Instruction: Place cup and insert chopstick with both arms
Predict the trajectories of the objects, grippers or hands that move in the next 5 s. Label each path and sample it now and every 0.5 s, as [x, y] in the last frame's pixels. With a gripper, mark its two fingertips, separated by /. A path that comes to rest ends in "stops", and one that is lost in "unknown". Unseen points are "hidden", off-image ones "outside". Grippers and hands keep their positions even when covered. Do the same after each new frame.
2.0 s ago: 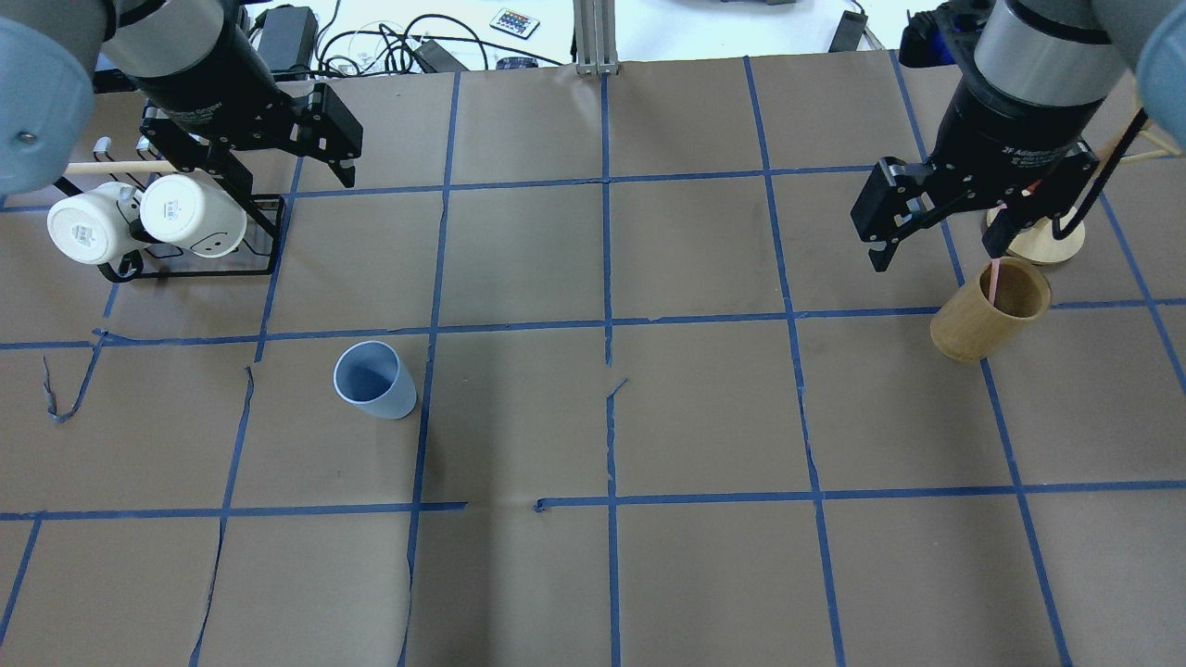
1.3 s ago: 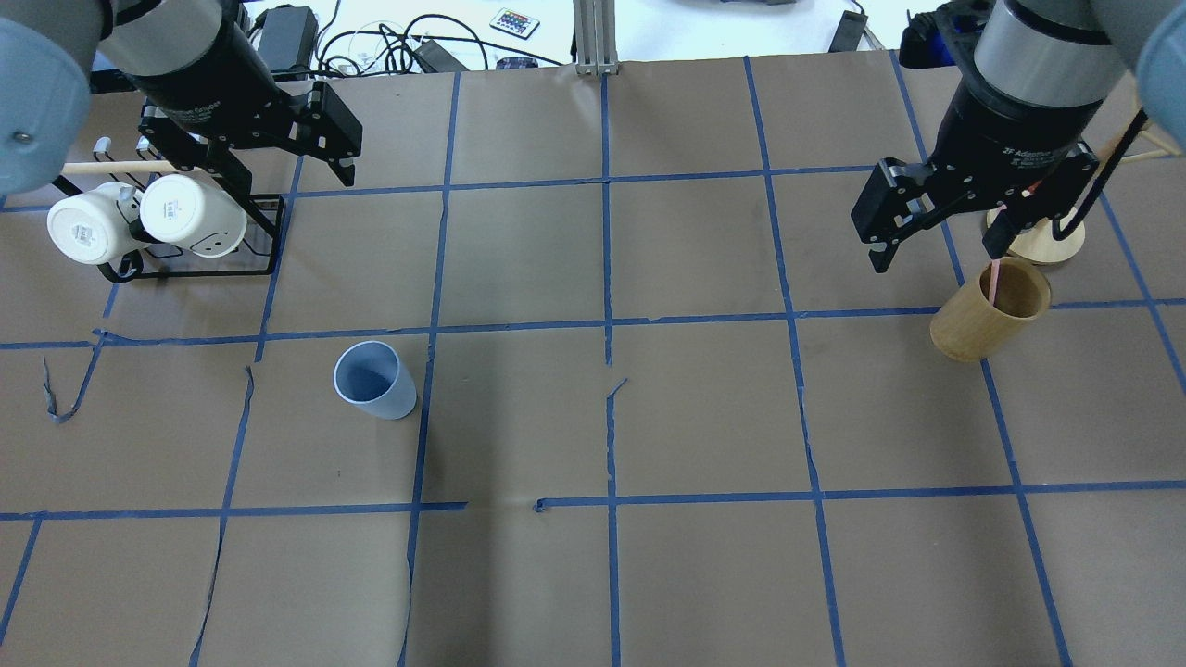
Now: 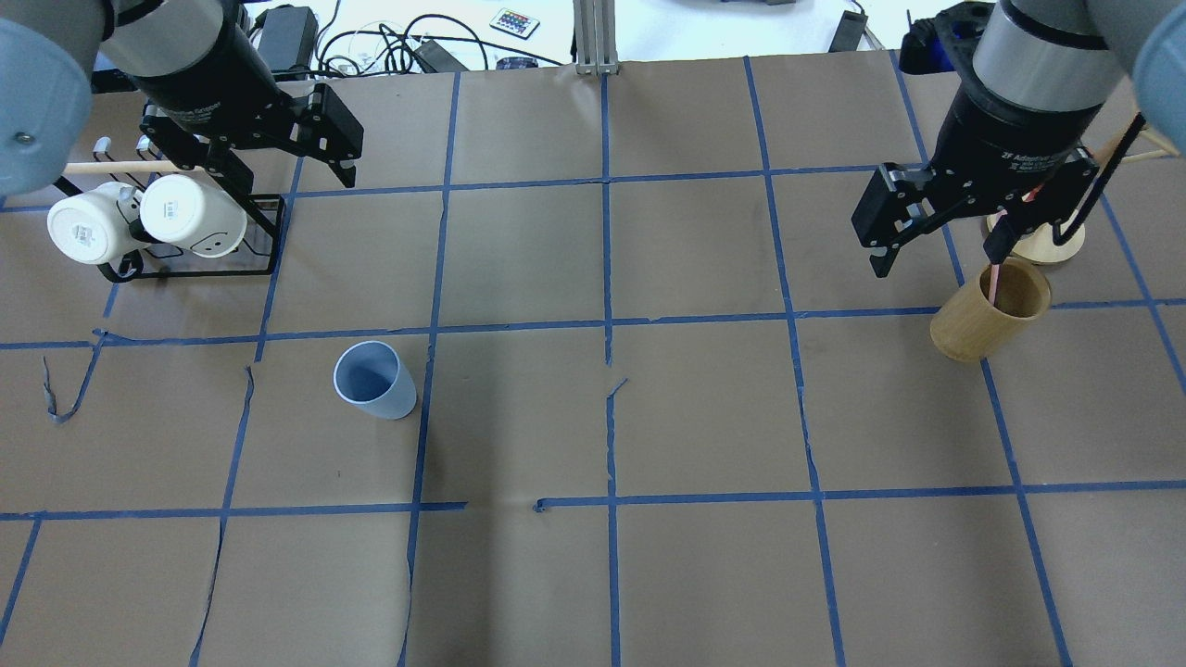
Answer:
light blue cup: [374, 380] [374, 380] [374, 380] [374, 380] [374, 380] [382, 382] [443, 328] [536, 294] [582, 294] [601, 305] [602, 304]
pink chopstick: [995, 265] [995, 265] [995, 265] [995, 265] [995, 265] [995, 265] [997, 265] [997, 265] [1001, 266] [1012, 255] [995, 228]
robot's left gripper: [253, 186]/[348, 179] [247, 202]/[339, 201] [242, 303]/[320, 302] [281, 364]/[353, 361] [315, 390]/[373, 383] [351, 389]/[361, 387] [409, 336]/[413, 335] [512, 298]/[516, 297] [554, 302]/[557, 301] [575, 317]/[579, 316] [549, 305]/[595, 295]
robot's right gripper: [880, 267]/[985, 256] [886, 262]/[991, 250] [927, 213]/[1028, 192] [970, 209]/[1057, 186] [974, 216]/[1044, 189] [982, 212]/[1026, 194] [993, 205]/[1019, 194] [993, 207]/[1011, 200] [993, 204]/[1001, 201] [1009, 185]/[1017, 182] [1022, 145]/[1030, 141]

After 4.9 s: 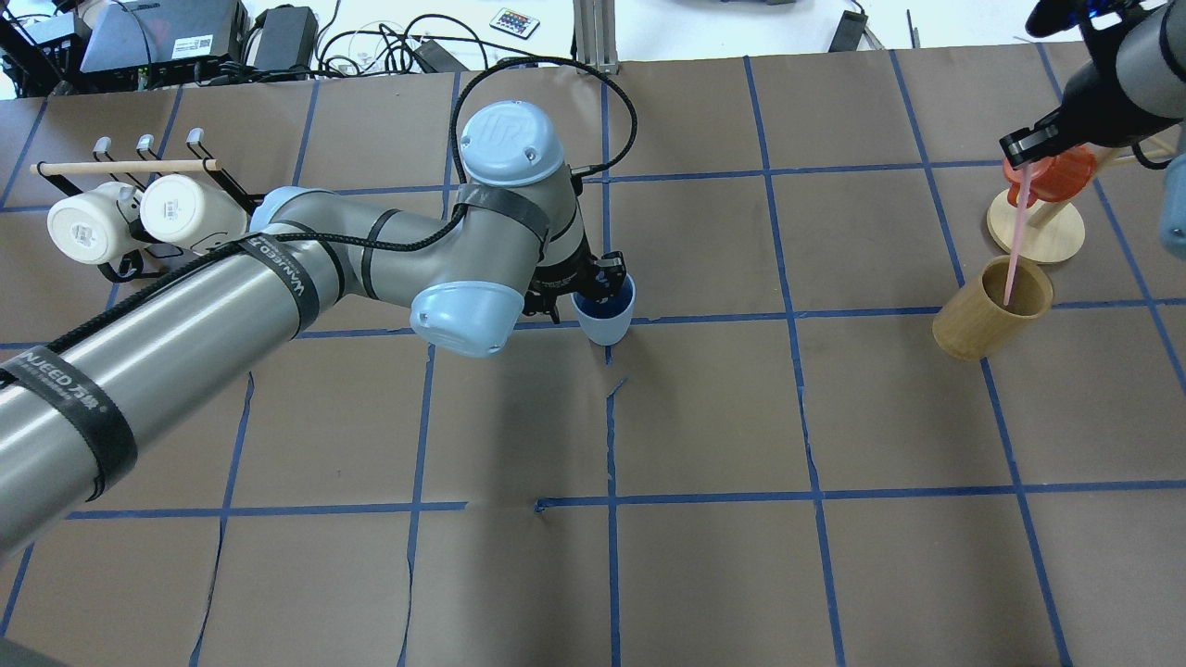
pink chopstick: [1015, 237] [927, 199] [839, 161] [751, 123] [651, 151] [616, 199] [614, 223] [613, 241] [613, 249] [613, 256] [613, 259]
robot's left gripper: [562, 313]/[590, 307] [484, 250]/[557, 236] [319, 188]/[403, 179] [247, 173]/[340, 166] stops
robot's right gripper: [1016, 158]/[1025, 154] [1048, 77]/[1057, 73] [948, 27]/[957, 25] [772, 29]/[781, 28] [656, 70]/[665, 69] [620, 116]/[629, 116] [618, 140]/[626, 140] [602, 148]/[637, 149] [593, 128]/[680, 129] [658, 141]/[749, 142] [772, 180]/[866, 185]

